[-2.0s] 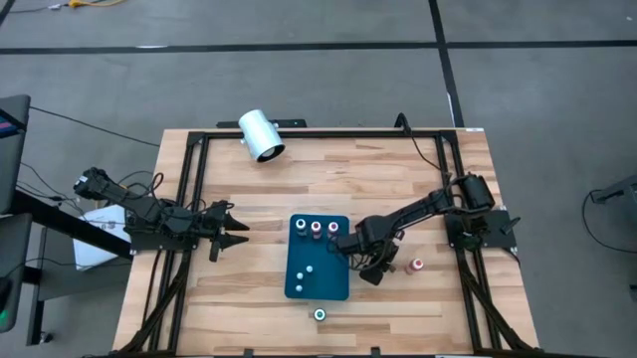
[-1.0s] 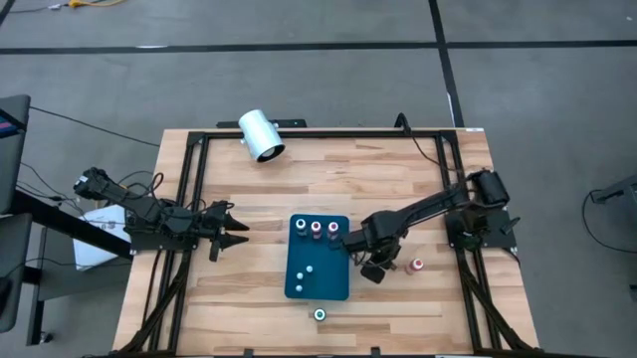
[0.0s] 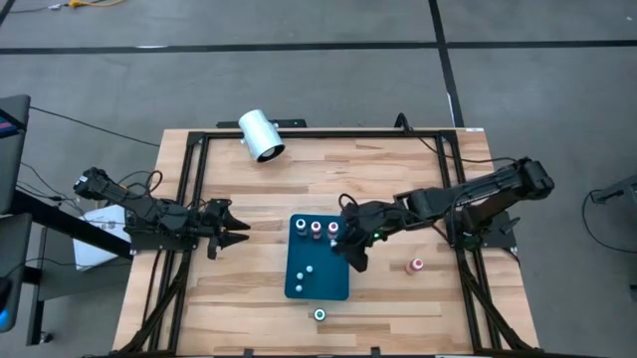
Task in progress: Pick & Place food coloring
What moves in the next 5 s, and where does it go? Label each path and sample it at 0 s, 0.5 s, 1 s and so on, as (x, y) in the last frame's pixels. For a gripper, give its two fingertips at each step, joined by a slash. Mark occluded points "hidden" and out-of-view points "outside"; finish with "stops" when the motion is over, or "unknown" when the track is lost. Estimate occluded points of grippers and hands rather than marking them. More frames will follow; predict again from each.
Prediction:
small white-capped dropper bottle: (334, 245) (316, 251) (319, 260) (324, 262) (325, 259) (323, 264) stops
robot's right gripper: (333, 249)/(334, 245) (311, 256)/(311, 252) (317, 264)/(318, 260) (321, 268)/(322, 264) (326, 259)/(328, 255) (321, 265)/(323, 261) stops

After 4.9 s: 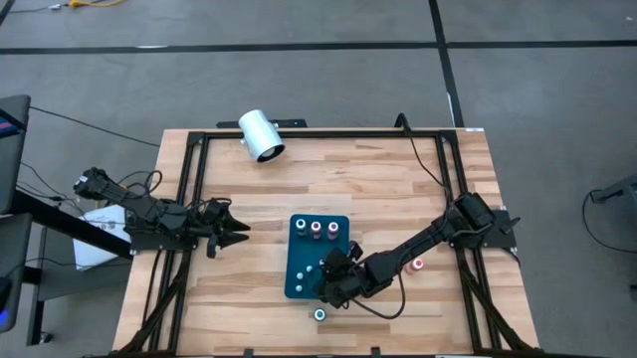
robot's right gripper: (319, 266)/(322, 262) (319, 268)/(323, 263) (318, 269)/(324, 262) (313, 266)/(317, 260) (312, 252)/(316, 245) (368, 252)/(373, 246) (413, 276)/(419, 271) (413, 274)/(420, 269) (416, 267)/(430, 257) (413, 267)/(425, 257) (413, 269)/(424, 259)

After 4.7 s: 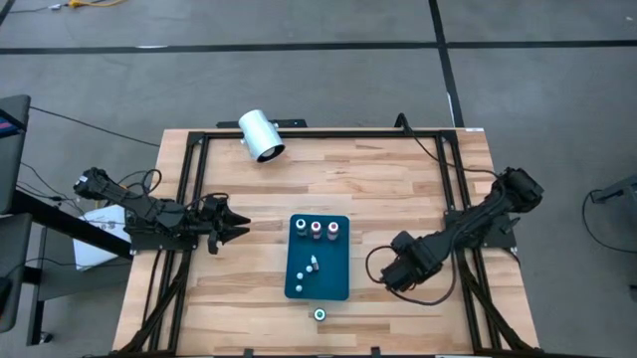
robot's right gripper: (412, 269)/(424, 258) (412, 268)/(421, 260) (413, 267)/(421, 260) (411, 266)/(417, 259) (379, 262)/(385, 255) (341, 257)/(345, 248) (332, 244)/(336, 236) (329, 245)/(332, 236) (330, 243)/(332, 234) (329, 244)/(332, 235) (333, 249)/(336, 240)

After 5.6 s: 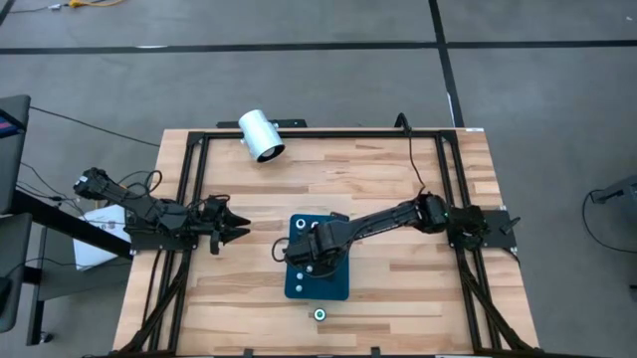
robot's right gripper: (329, 253)/(334, 239) (328, 252)/(332, 236) (325, 252)/(329, 236) (317, 275)/(324, 260) (323, 301)/(332, 287) (331, 314)/(337, 297) (328, 326)/(331, 307) (319, 324)/(322, 306) (318, 319)/(320, 302) (319, 324)/(321, 307) (316, 322)/(318, 311)

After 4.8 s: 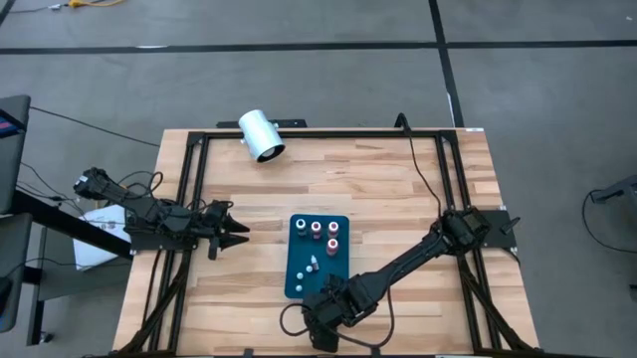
robot's right gripper: (316, 323)/(318, 310) (313, 322)/(314, 314) (318, 316)/(319, 306) (325, 286)/(326, 277) (322, 280)/(323, 272) (322, 282)/(323, 274) (327, 279)/(329, 271) (329, 278)/(332, 268) (327, 275)/(330, 262) (328, 243)/(333, 230) (356, 230)/(362, 218)

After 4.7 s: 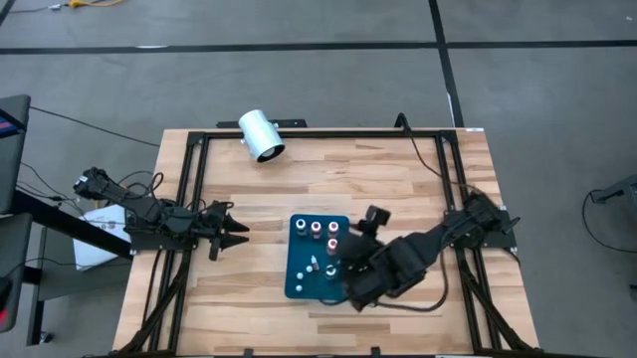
robot's left gripper: (250, 231)/(249, 239) (250, 230)/(249, 239) (253, 223)/(250, 233) (254, 209)/(251, 219) (253, 203)/(251, 213) (254, 205)/(253, 216) (254, 202)/(253, 213) (256, 211)/(255, 220) stops
robot's right gripper: (341, 236)/(346, 224) (354, 232)/(359, 219) (369, 211)/(374, 201) (385, 206)/(389, 198) (414, 189)/(416, 181) (405, 197)/(408, 189) stops

